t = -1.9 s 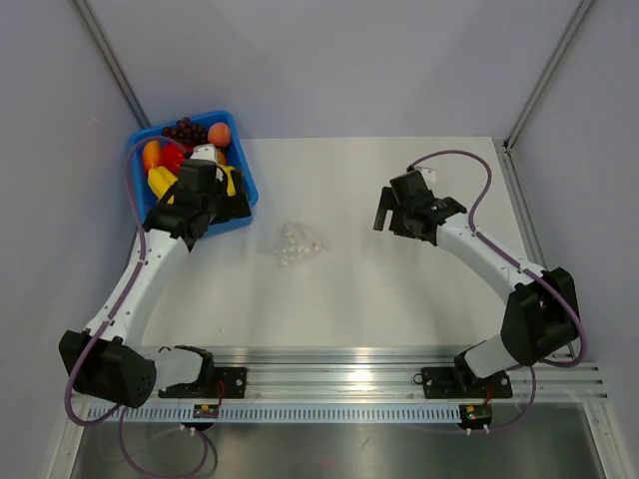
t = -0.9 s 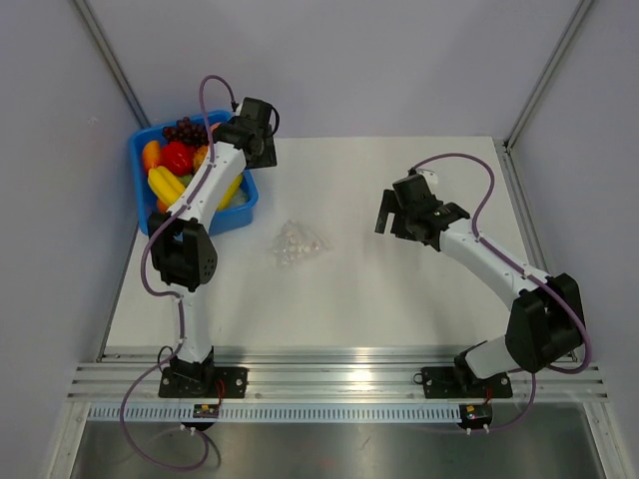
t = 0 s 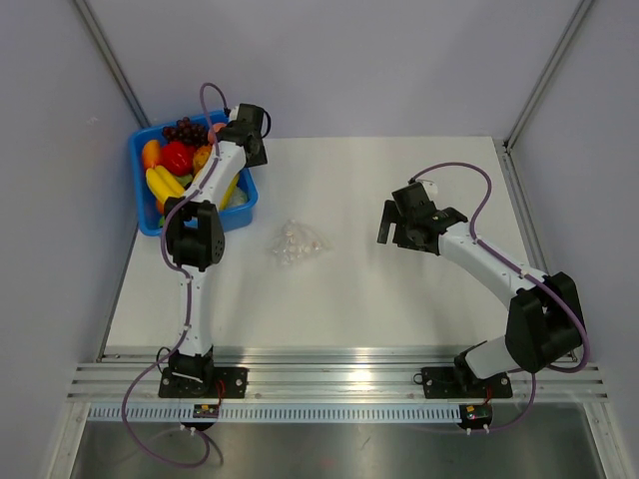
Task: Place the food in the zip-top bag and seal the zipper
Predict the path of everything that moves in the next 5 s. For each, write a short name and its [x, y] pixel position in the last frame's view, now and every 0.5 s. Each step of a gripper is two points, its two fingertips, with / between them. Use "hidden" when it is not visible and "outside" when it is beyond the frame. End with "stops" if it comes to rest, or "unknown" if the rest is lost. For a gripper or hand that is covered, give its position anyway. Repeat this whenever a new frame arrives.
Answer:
clear zip-top bag: [298, 244] [298, 244] [298, 244] [298, 244] [298, 244] [297, 248] [307, 252] [313, 227] [316, 230] stops
toy peach: [220, 134] [220, 135] hidden hidden [235, 154] stops
robot's left gripper: [230, 168]/[252, 164] [239, 168]/[244, 167] [239, 191]/[244, 191] [243, 187]/[270, 191] [275, 198]/[300, 203] [279, 236]/[295, 237] [293, 244]/[293, 244] [298, 222]/[298, 222] stops
robot's right gripper: [385, 238]/[418, 244] [385, 238]/[418, 244] [379, 239]/[411, 246] [377, 240]/[409, 247] [378, 240]/[411, 247] [381, 241]/[413, 248] [357, 244]/[387, 251] [338, 240]/[362, 251] [354, 226]/[370, 244] [349, 226]/[363, 243] [333, 229]/[346, 242]

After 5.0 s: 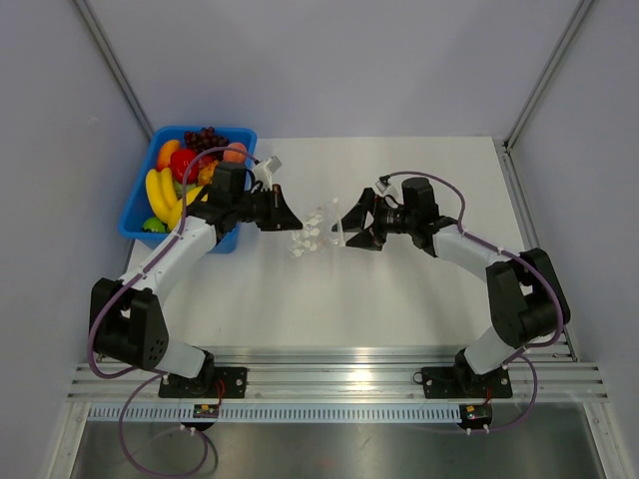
clear zip-top bag: [318, 231] [327, 231] [346, 225] [350, 230] [354, 230] [350, 231] [334, 234] [326, 237] [325, 243] [328, 247] [330, 250]
robot's left gripper: [302, 225]/[302, 225] [292, 226]/[308, 227] [294, 224]/[313, 223] [326, 227]/[343, 222] [340, 228]/[354, 224] [338, 235]/[338, 235] [319, 239]/[319, 239] [311, 238]/[311, 238] [310, 243]/[310, 243] stops
robot's right gripper: [333, 229]/[346, 242] [339, 236]/[339, 236] [358, 233]/[358, 233] [357, 236]/[357, 236] [357, 236]/[357, 236] [357, 238]/[357, 238] [352, 230]/[352, 230] [344, 229]/[344, 229] [341, 234]/[350, 235] [329, 233]/[337, 233] [330, 238]/[337, 238]

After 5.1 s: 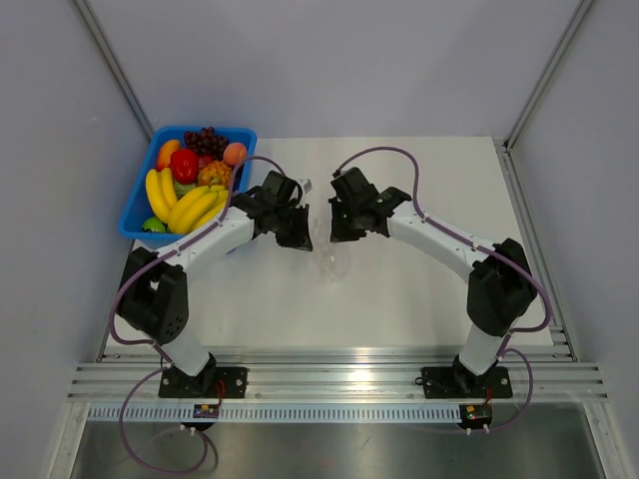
clear zip-top bag: [330, 250] [324, 246] [336, 239] [336, 237] [335, 231] [332, 231] [328, 230] [329, 224] [329, 228] stops
robot's left gripper: [311, 248]/[311, 248] [304, 243]/[304, 243] [310, 237]/[310, 237] [307, 229]/[307, 229] [299, 228]/[305, 229] [291, 221]/[303, 222] stops
robot's right gripper: [333, 239]/[333, 239] [338, 233]/[338, 233] [337, 218]/[337, 218] [335, 218]/[335, 218] [329, 214]/[329, 214] [325, 215]/[325, 215] [323, 215]/[323, 215] [319, 206]/[319, 206] [319, 211]/[319, 211] [318, 214]/[318, 214] [319, 216]/[319, 216]

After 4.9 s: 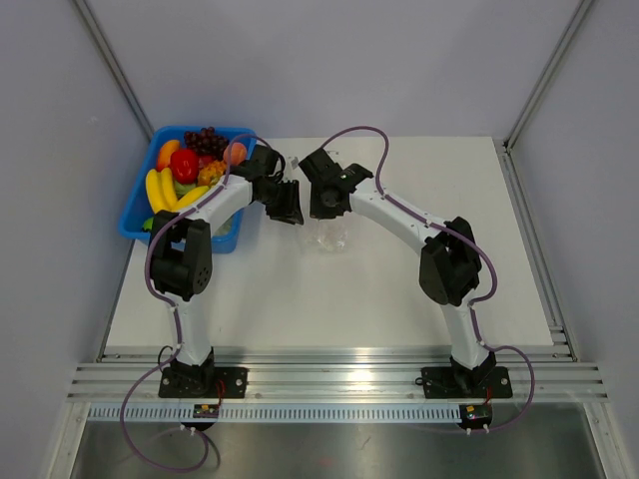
clear zip-top bag: [326, 231] [326, 230] [322, 228] [320, 227] [313, 224] [310, 224] [315, 224] [305, 219] [295, 213] stops
robot's left gripper: [296, 222]/[302, 222] [297, 222]/[299, 222] [292, 216]/[305, 215] [289, 204]/[300, 202] [291, 195]/[295, 194] [299, 205]/[299, 205] [286, 215]/[286, 215] [280, 205]/[280, 205] [222, 159]/[243, 151] stops
robot's right gripper: [319, 217]/[319, 217] [317, 212]/[317, 212] [317, 213]/[317, 213] [317, 213]/[317, 213] [310, 209]/[310, 209] [309, 208]/[309, 208] [310, 210]/[310, 210] [302, 201]/[302, 201] [297, 202]/[297, 202] stops

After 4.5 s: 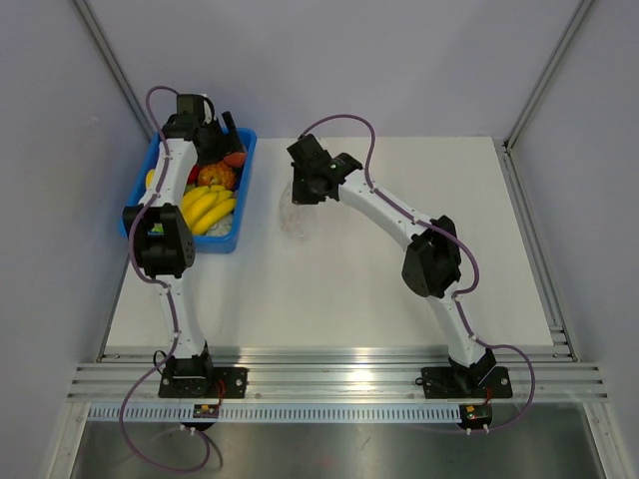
clear zip-top bag: [296, 213] [295, 215] [295, 217] [294, 217] [292, 216] [295, 219] [296, 226] [299, 229] [303, 228] [307, 224] [303, 220]
toy peach: [235, 156] [235, 155] [234, 155] [235, 158] [257, 175] [282, 194] [283, 201] [280, 207] [279, 213] [279, 220] [280, 225]
robot's left gripper: [217, 160]/[243, 150] [222, 159]/[246, 148] [226, 156]/[244, 147] [221, 156]/[239, 146] [250, 174]/[267, 166] [279, 193]/[292, 183] [280, 201]/[293, 191] [276, 208]/[291, 198] [275, 213]/[290, 203] [273, 221]/[289, 211] [275, 226]/[291, 217]
robot's right gripper: [298, 202]/[298, 202] [297, 205]/[297, 205] [297, 206]/[297, 206] [296, 206]/[296, 206] [296, 204]/[296, 204] [298, 206]/[298, 206] [299, 214]/[299, 214] [293, 214]/[293, 214] [294, 215]/[294, 215] [291, 210]/[291, 210] [285, 205]/[285, 205]

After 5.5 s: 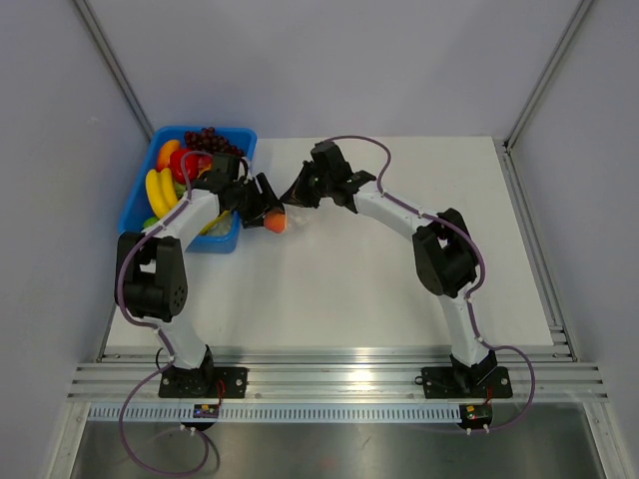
robot's right gripper: [281, 202]/[281, 202] [279, 205]/[279, 205] [273, 212]/[273, 212] [272, 210]/[272, 210] [272, 210]/[272, 210] [273, 210]/[273, 210] [273, 214]/[273, 214] [273, 212]/[273, 212] [273, 208]/[273, 208] [273, 202]/[273, 202] [273, 199]/[273, 199]

